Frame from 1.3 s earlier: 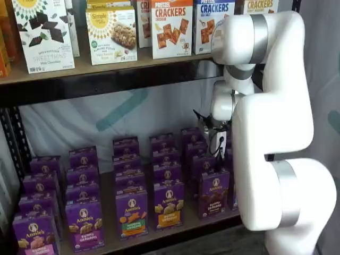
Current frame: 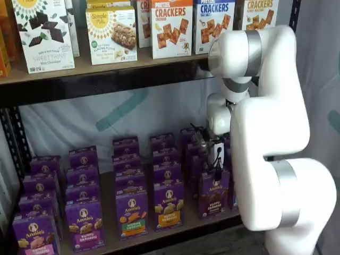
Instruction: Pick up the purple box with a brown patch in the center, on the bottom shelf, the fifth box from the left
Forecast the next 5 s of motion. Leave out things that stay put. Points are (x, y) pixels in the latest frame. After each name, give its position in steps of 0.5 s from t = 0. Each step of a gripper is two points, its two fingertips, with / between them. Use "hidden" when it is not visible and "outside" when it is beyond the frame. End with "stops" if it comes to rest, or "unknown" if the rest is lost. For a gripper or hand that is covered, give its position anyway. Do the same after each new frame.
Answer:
purple chocolate Bunny Grahams box: (214, 194) (214, 194) (213, 194) (213, 194) (213, 193) (213, 193) (213, 192) (213, 192) (212, 195) (212, 200) (215, 207)
robot gripper: (218, 181)/(215, 174) (219, 186)/(215, 179) (218, 187)/(215, 181) (217, 187)/(215, 182) (216, 186)/(215, 183) (217, 186)/(215, 182) (217, 185)/(215, 181) (217, 185)/(215, 181) (216, 186)/(214, 182) (216, 191)/(215, 187) (220, 198)/(218, 194)

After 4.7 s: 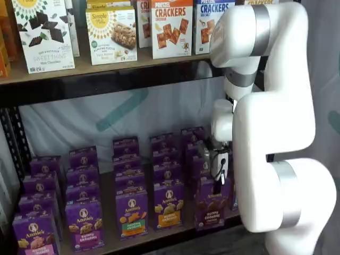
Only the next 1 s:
purple chocolate Bunny Grahams box: (212, 202) (216, 210) (218, 217)
robot gripper: (217, 193)/(215, 190) (222, 201)/(219, 197) (224, 207)/(222, 202)

